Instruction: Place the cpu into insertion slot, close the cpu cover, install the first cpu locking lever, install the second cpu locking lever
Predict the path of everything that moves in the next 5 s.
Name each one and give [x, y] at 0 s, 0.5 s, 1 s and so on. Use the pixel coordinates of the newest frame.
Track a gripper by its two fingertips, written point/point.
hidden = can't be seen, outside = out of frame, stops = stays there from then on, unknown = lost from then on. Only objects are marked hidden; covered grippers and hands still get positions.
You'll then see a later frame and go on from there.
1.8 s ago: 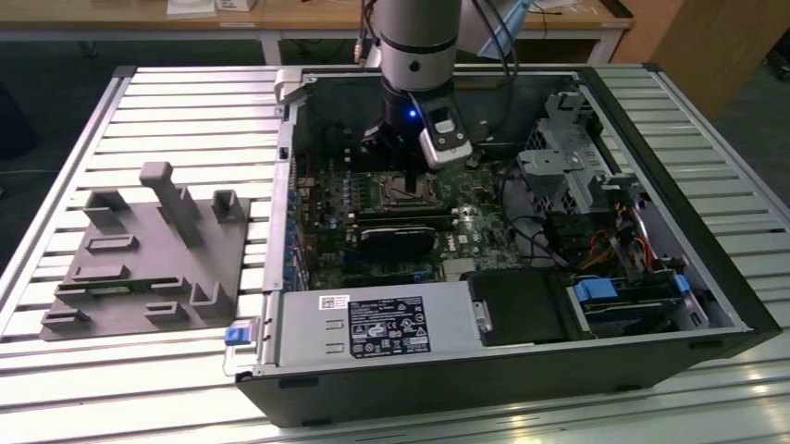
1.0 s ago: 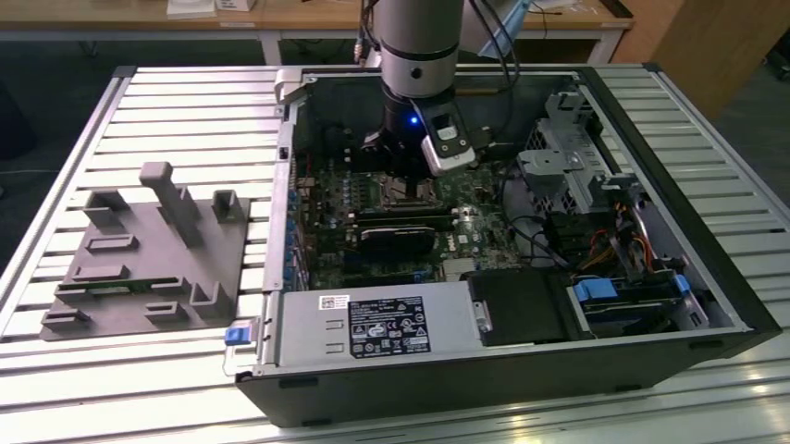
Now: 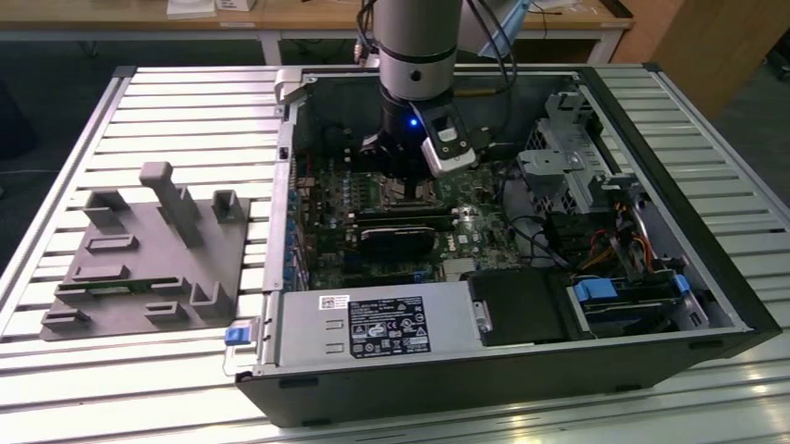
gripper: [410, 202]/[410, 202] [410, 203]/[409, 203] [407, 205]/[407, 205] [403, 207]/[403, 207] [401, 210]/[401, 210] [399, 212]/[399, 212] [397, 213]/[396, 213] [395, 215]/[394, 215] [393, 215]/[392, 215] [390, 213]/[389, 213] [386, 213]/[386, 213]

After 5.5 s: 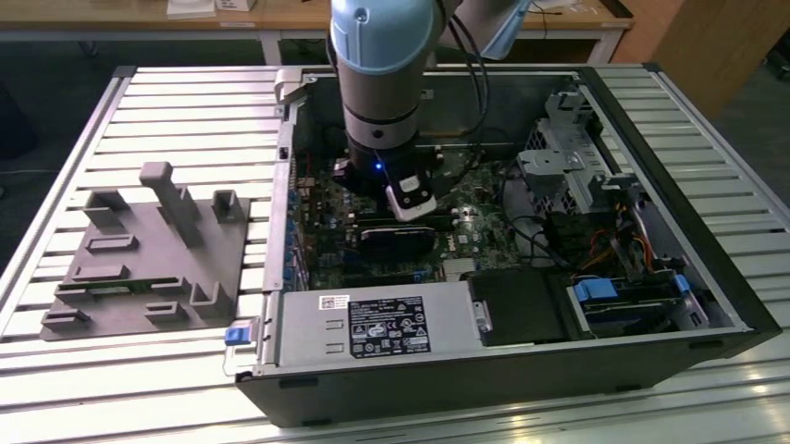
gripper: [384, 213]/[383, 213] [383, 212]/[382, 212] [382, 212]/[382, 212] [381, 212]/[381, 212] [380, 212]/[380, 212] [380, 207]/[380, 207] [381, 202]/[380, 202] [384, 204]/[384, 204] [395, 204]/[395, 204] [404, 204]/[403, 203] [407, 204]/[406, 204]

